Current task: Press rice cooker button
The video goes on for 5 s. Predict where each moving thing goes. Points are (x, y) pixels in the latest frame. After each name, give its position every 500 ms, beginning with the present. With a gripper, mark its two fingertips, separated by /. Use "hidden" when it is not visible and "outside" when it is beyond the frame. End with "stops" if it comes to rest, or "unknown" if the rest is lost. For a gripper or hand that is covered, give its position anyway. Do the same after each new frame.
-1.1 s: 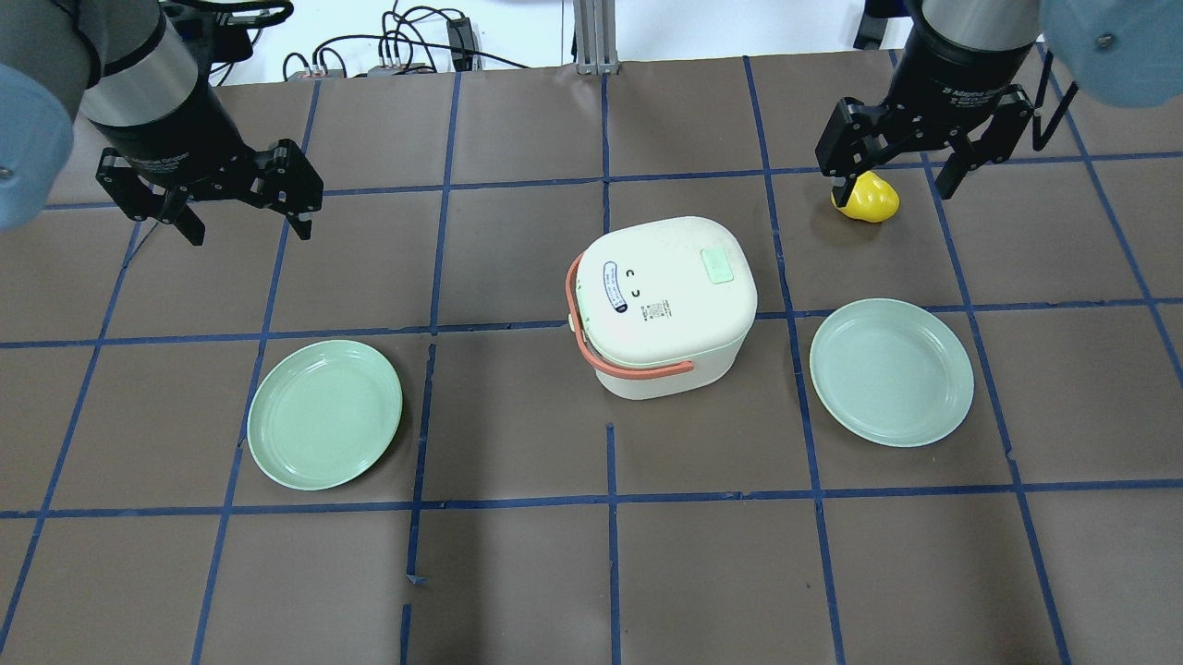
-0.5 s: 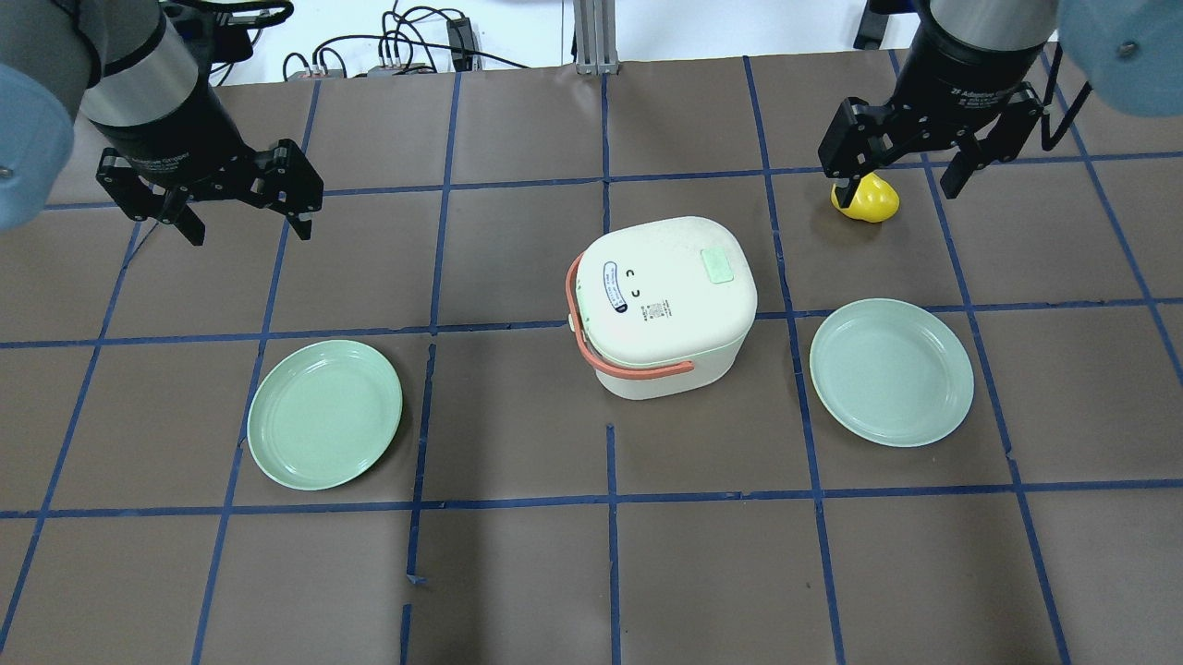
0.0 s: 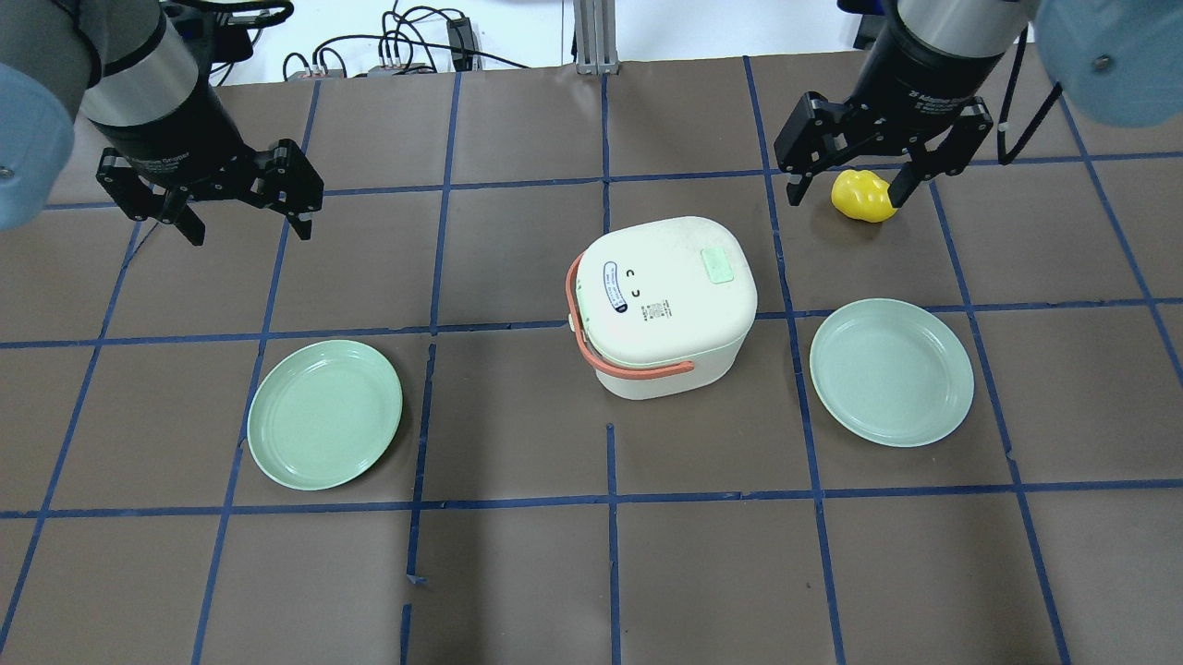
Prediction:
robot's right gripper: (797, 197)/(892, 198) (729, 202)/(796, 200) (729, 233)/(732, 233) (727, 248)/(729, 248) (727, 257)/(729, 257) (725, 255)/(727, 255) (724, 255)/(726, 255) (724, 257)/(726, 256) (724, 256)/(726, 256) (723, 258)/(726, 258) (725, 240)/(731, 240)

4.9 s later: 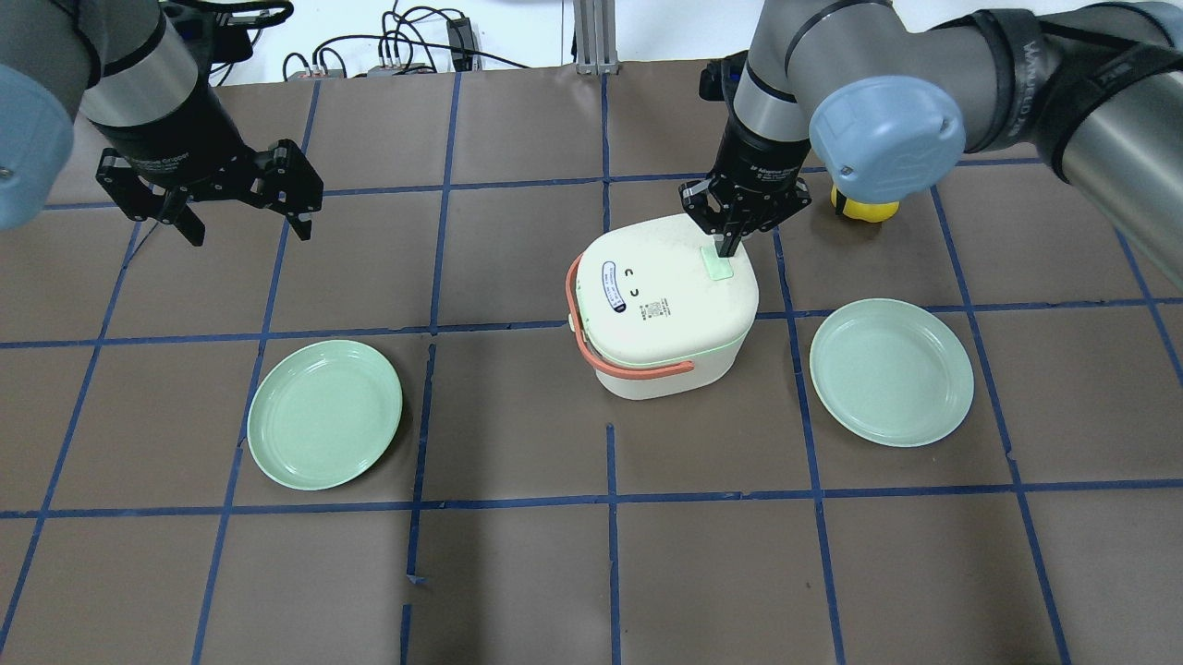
robot's right gripper: (724, 249)/(727, 249) (741, 160)/(787, 158) (812, 134)/(909, 124) (826, 199)/(923, 189) (827, 212)/(923, 202) (827, 213)/(924, 203) (825, 214)/(921, 204) (824, 208)/(922, 197) stops

